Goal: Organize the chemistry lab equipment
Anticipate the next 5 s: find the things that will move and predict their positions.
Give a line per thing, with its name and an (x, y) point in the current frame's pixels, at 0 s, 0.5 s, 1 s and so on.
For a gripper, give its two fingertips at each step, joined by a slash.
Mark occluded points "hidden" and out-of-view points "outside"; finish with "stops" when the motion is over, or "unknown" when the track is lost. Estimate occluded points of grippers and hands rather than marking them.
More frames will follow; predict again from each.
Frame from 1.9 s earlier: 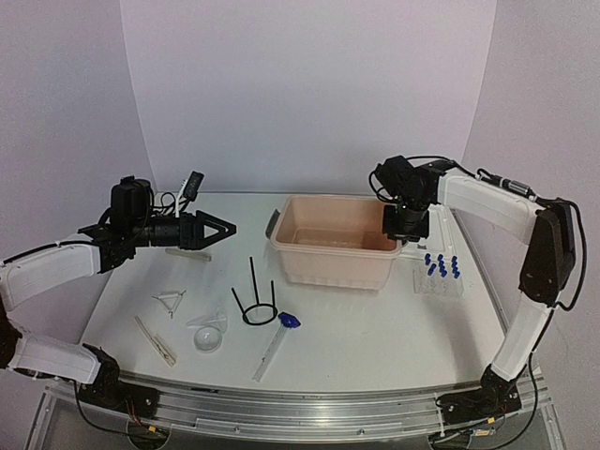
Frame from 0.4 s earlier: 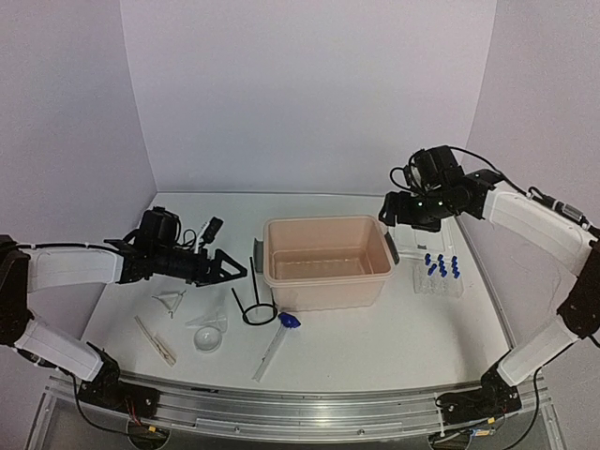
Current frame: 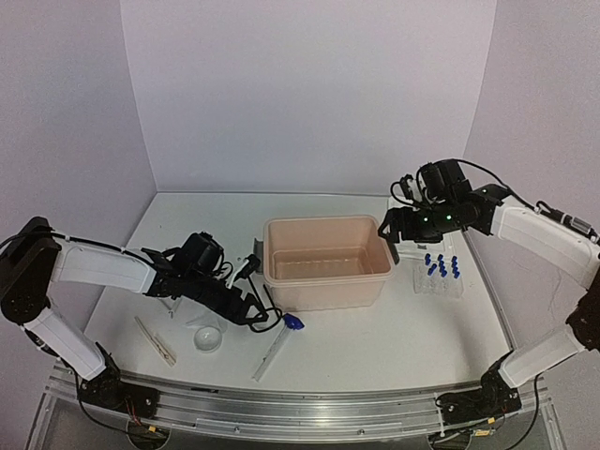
black ring tripod: (262, 307) (260, 307) (245, 295) (274, 255) (303, 215) (323, 202) (330, 200) (331, 205) (336, 214) (348, 230) (351, 236)
clear plastic funnel: (210, 320) (211, 320) (195, 312) (191, 308) (186, 303) stops
robot's left gripper: (248, 309)/(267, 318) (264, 316)/(268, 319) (254, 300)/(255, 301) (239, 238)/(240, 239) (304, 202)/(305, 202) (322, 193)/(322, 193) (325, 196)/(325, 196) (332, 201)/(332, 201) (324, 203)/(341, 197) (275, 202)/(302, 199) (218, 251)/(253, 243)
robot's right gripper: (380, 232)/(408, 233) (383, 233)/(410, 234) (384, 234)/(411, 234) (382, 231)/(408, 232) (363, 196)/(378, 202) (340, 196)/(348, 207) (356, 195)/(369, 205) (344, 202)/(353, 209) (347, 211)/(348, 212) (363, 228)/(364, 229) (361, 234)/(362, 235)

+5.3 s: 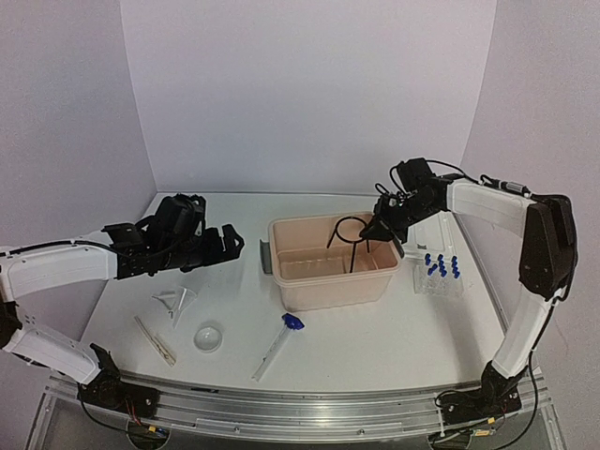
black ring tripod: (351, 237) (353, 239) (349, 243) (347, 245) (347, 245) (347, 245) (347, 245) (347, 245) (344, 245) (340, 245) (339, 243)
small white dish: (208, 337) (208, 337) (208, 337) (208, 337) (211, 336) (223, 297) (275, 237) (316, 236) (315, 263) (313, 262) (305, 262)
robot's left gripper: (207, 254)/(242, 243) (199, 263)/(234, 251) (193, 271)/(228, 258) (188, 299)/(222, 287) (190, 346)/(211, 339) (209, 324)/(211, 324) (266, 200)/(268, 200) (311, 244)/(312, 244) (313, 259)/(315, 260) (303, 260)/(305, 260) (300, 253)/(305, 253)
robot's right gripper: (362, 235)/(364, 237) (364, 233)/(370, 238) (362, 230)/(373, 240) (368, 196)/(386, 210) (370, 210)/(387, 223) (373, 209)/(390, 221) (381, 204)/(398, 215) (384, 207)/(403, 217) (386, 207)/(406, 216) stops

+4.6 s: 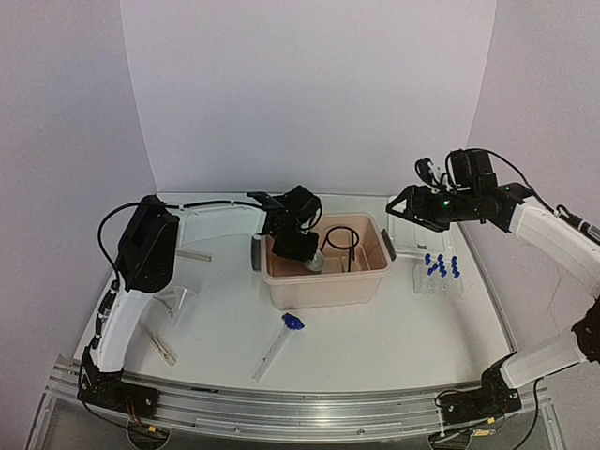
graduated cylinder with blue base: (277, 347) (277, 347) (277, 347) (277, 347) (277, 347) (276, 346) (274, 342) (269, 301) (282, 258) (308, 245) (319, 259)
robot's left gripper: (304, 257)/(306, 257) (298, 253)/(305, 253) (296, 252)/(311, 253) (291, 197)/(327, 197) (212, 225)/(251, 219) (167, 290)/(203, 276) (164, 289)/(199, 272) (161, 286)/(195, 268) stops
robot's right gripper: (388, 208)/(409, 217) (390, 207)/(410, 216) (390, 207)/(411, 216) (382, 208)/(401, 215) (303, 320)/(293, 279) (286, 350)/(269, 323) (282, 340)/(278, 334) (280, 323)/(277, 316) (306, 234)/(306, 228) (315, 252)/(315, 246) (326, 268)/(326, 263)

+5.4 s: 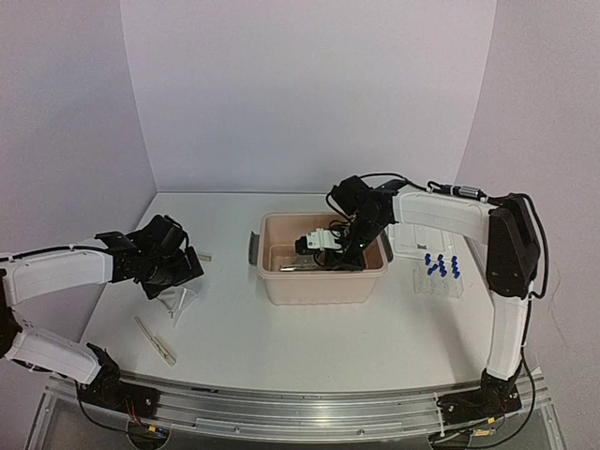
clear plastic funnel: (183, 302) (183, 302) (183, 302) (183, 302) (183, 302) (184, 302) (185, 298) (193, 280) (274, 206) (295, 229) (298, 254)
robot's left gripper: (164, 284)/(197, 268) (167, 287)/(200, 271) (167, 289)/(201, 273) (170, 291)/(203, 278) (172, 296)/(204, 285) (176, 303)/(200, 297) (182, 296)/(201, 292) (186, 268)/(205, 265) (272, 181)/(289, 189) (306, 223)/(319, 235) (301, 239)/(312, 252)
robot's right gripper: (328, 273)/(328, 268) (330, 279)/(329, 274) (331, 281)/(328, 270) (326, 268)/(324, 254) (310, 211)/(316, 195) (329, 195)/(340, 180) (342, 184)/(356, 170) (347, 180)/(361, 166) (356, 186)/(372, 173) (387, 186)/(408, 176) (388, 188)/(411, 179)

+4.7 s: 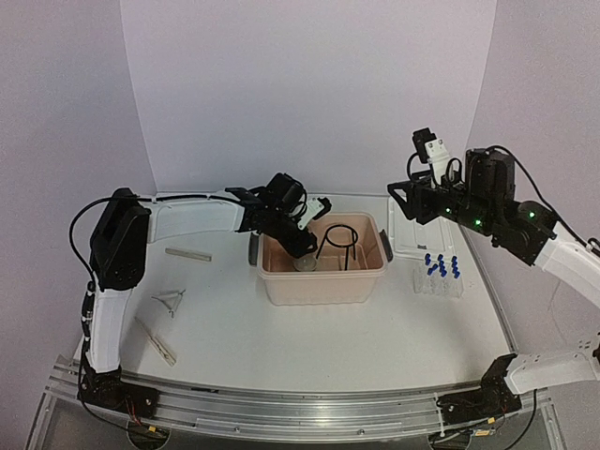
wooden test tube clamp: (157, 342) (157, 342) (157, 342) (157, 342) (157, 342) (157, 342) (157, 342) (179, 269) (240, 218) (320, 239) (319, 260)
robot's left gripper: (301, 236)/(313, 249) (301, 239)/(312, 252) (296, 236)/(314, 257) (275, 192)/(307, 210) (161, 278)/(199, 262) (132, 351)/(162, 326) (155, 353)/(168, 342) (165, 300)/(169, 297) (281, 190)/(285, 192) (314, 242)/(315, 245) (311, 272)/(311, 275)
robot's right gripper: (389, 187)/(412, 178) (388, 189)/(410, 179) (386, 190)/(409, 181) (384, 192)/(409, 181) (369, 207)/(398, 200) (384, 218)/(419, 214) (391, 217)/(426, 213) (394, 217)/(430, 213) (387, 217)/(421, 211) (391, 213)/(425, 209) (395, 217)/(429, 214)

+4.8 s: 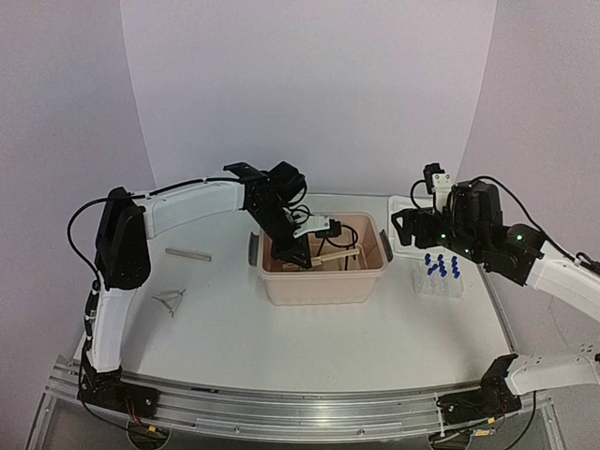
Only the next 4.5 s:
white clay triangle: (170, 301) (170, 301) (170, 301) (170, 301) (170, 301) (170, 301) (171, 298) (180, 257) (264, 240) (309, 242)
robot's left gripper: (310, 263)/(310, 267) (312, 276)/(312, 279) (314, 270)/(314, 285) (313, 201)/(324, 236) (166, 237)/(201, 226) (147, 308)/(167, 294) (162, 304)/(165, 302) (171, 253)/(173, 251) (275, 186)/(277, 185) (300, 237)/(303, 237)
robot's right gripper: (394, 217)/(428, 214) (396, 218)/(431, 214) (397, 218)/(432, 215) (397, 218)/(432, 215) (403, 215)/(438, 216) (402, 220)/(438, 220) (403, 220)/(439, 220) (404, 220)/(441, 219) stops

